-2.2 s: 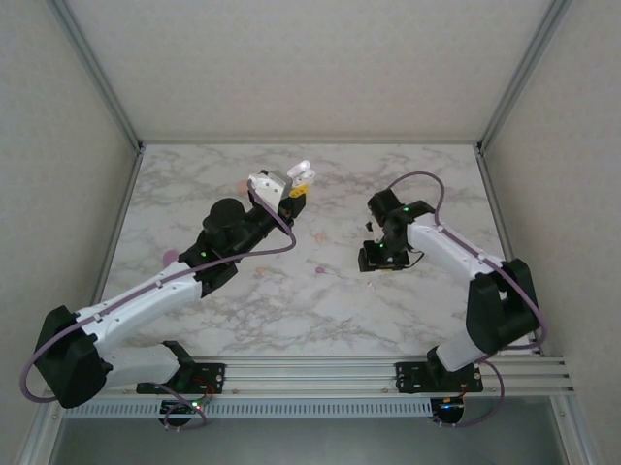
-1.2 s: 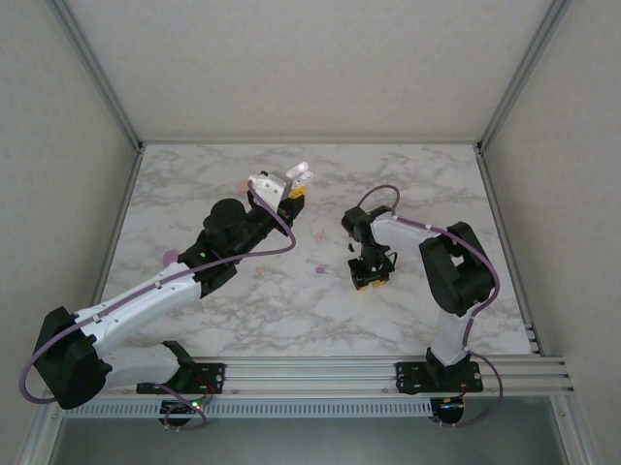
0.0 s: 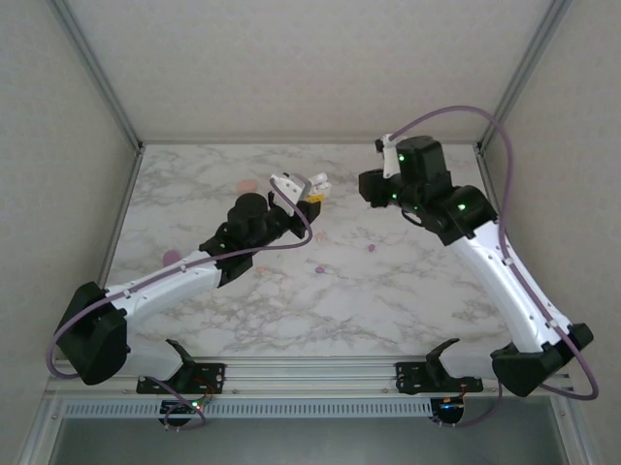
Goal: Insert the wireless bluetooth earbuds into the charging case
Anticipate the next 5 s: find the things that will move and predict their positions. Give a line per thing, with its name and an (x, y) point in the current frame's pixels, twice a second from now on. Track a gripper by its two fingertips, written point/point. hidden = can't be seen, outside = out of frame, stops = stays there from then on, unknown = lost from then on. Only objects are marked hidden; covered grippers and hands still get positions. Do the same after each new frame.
white charging case: (319, 185) (325, 185) (326, 184) (324, 183) (323, 183) (324, 183) (329, 186) (335, 191) (334, 191) (342, 196) (349, 207)
white earbud: hidden hidden hidden hidden (326, 184) (326, 184) (333, 187) (340, 193) hidden hidden hidden
robot's left gripper: (314, 191)/(319, 195) (325, 189)/(330, 193) (326, 189)/(331, 193) (324, 187)/(329, 191) (324, 187)/(329, 191) (324, 186)/(329, 190) (327, 189)/(332, 194) (329, 195)/(334, 200) (329, 193)/(333, 199) (334, 186)/(339, 188) (350, 218)/(355, 217)
robot's right gripper: (360, 183)/(368, 181) (340, 171)/(347, 169) (332, 176)/(339, 175) (328, 182)/(335, 179) (325, 184)/(336, 180) (328, 182)/(342, 179) (337, 154)/(351, 155) (325, 178)/(338, 180) (336, 186)/(350, 187) (380, 193)/(395, 198) (385, 204)/(399, 210)

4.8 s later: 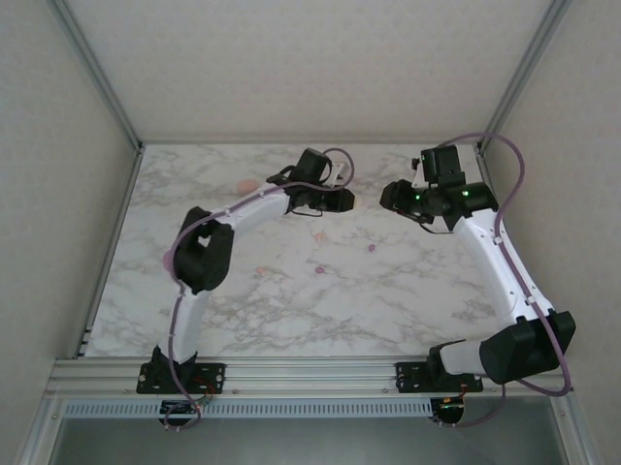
white charging case: (350, 201) (347, 216) stops
pink charging case: (247, 186) (247, 186) (247, 186) hidden hidden (251, 192) hidden (251, 194) (260, 196) (288, 201) (313, 202)
robot's left gripper: (350, 204)/(354, 205) (349, 219)/(355, 218) (334, 212)/(352, 210) (282, 187)/(302, 187) (246, 183)/(263, 194) (235, 180)/(249, 193) (240, 181)/(252, 195) (244, 186)/(253, 198) (250, 199)/(256, 206) (289, 202)/(294, 213) (307, 202)/(311, 214)
robot's right gripper: (383, 202)/(397, 209) (385, 204)/(399, 210) (386, 203)/(400, 210) (382, 202)/(396, 210) (374, 203)/(388, 212) (350, 202)/(367, 213) (330, 206)/(349, 215) (331, 205)/(350, 215) (334, 206)/(353, 216) (340, 201)/(351, 210) (331, 190)/(338, 200)

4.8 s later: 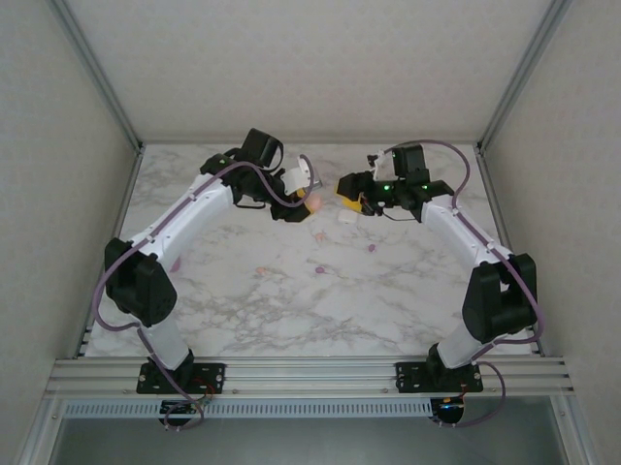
pink charging case: (312, 202) (313, 201) (313, 201) (314, 191) (315, 181) (315, 172) (315, 171) (317, 178) (319, 186) stops
robot's left gripper: (306, 202)/(310, 214) (308, 201)/(312, 212) (308, 200)/(312, 212) (308, 197)/(313, 214) (288, 174)/(298, 193) (302, 165)/(312, 185) (309, 168)/(313, 178) (308, 175)/(311, 184) (314, 187)/(317, 196) (316, 191)/(318, 200) (312, 185)/(315, 207)
robot's right gripper: (332, 194)/(341, 203) (325, 193)/(332, 203) (315, 196)/(322, 205) (314, 201)/(317, 205) (324, 177)/(325, 182) (322, 173)/(322, 179) (321, 171)/(321, 178) (325, 174)/(333, 183) (327, 216)/(332, 193) (326, 208)/(328, 191) (325, 203)/(327, 191)

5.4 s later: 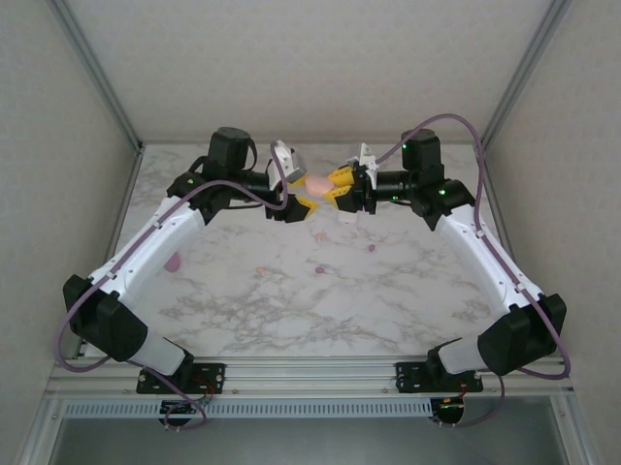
pink charging case: (318, 185) (319, 181) (325, 173) (326, 172) (326, 177) (326, 181) (326, 174) (328, 169) stops
robot's left gripper: (312, 184)/(317, 207) (317, 178)/(321, 195) (319, 172)/(324, 189) (322, 170)/(326, 186) (322, 173)/(325, 185) (322, 180)/(326, 192) (321, 174)/(325, 184) (325, 168)/(329, 178) (328, 171)/(332, 181) (325, 170)/(330, 180) (322, 164)/(327, 174)
robot's right gripper: (325, 198)/(327, 187) (326, 196)/(327, 185) (330, 189)/(332, 179) (330, 188)/(332, 178) (330, 191)/(333, 177) (335, 170)/(342, 155) (335, 183)/(341, 166) (335, 184)/(341, 168) (338, 162)/(344, 151) (341, 161)/(348, 149) (335, 152)/(339, 158)

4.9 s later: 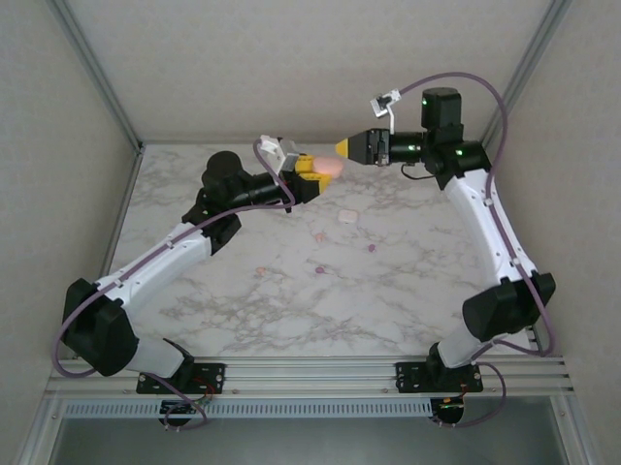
robot's right gripper: (337, 152)/(342, 152) (327, 158)/(328, 168) (325, 163)/(326, 170) (324, 162)/(324, 169) (325, 160)/(325, 167) (325, 160)/(325, 167) (325, 160)/(325, 167) (327, 157)/(328, 168) (344, 176)/(353, 169) (337, 182)/(347, 171) (335, 175)/(344, 166)

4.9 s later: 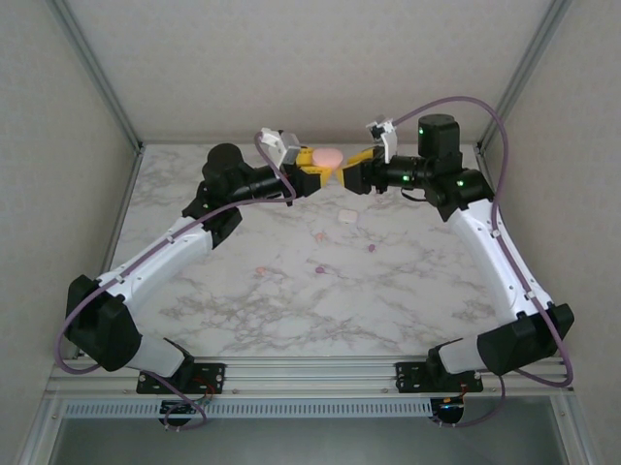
pink charging case: (327, 158) (328, 161) (327, 164) (326, 162) (312, 168) (290, 165) (290, 169) stops
robot's left gripper: (324, 159)/(330, 169) (325, 162)/(330, 172) (324, 165)/(330, 175) (325, 167)/(330, 177) (307, 176)/(314, 184) (285, 170)/(293, 179) (286, 175)/(294, 184) stops
robot's right gripper: (336, 175)/(345, 166) (334, 176)/(342, 167) (335, 162)/(345, 155) (336, 152)/(347, 148) (372, 146)/(380, 148) (334, 224)/(343, 228) (318, 235)/(329, 240) (313, 233)/(323, 237) (311, 236)/(321, 240) stops

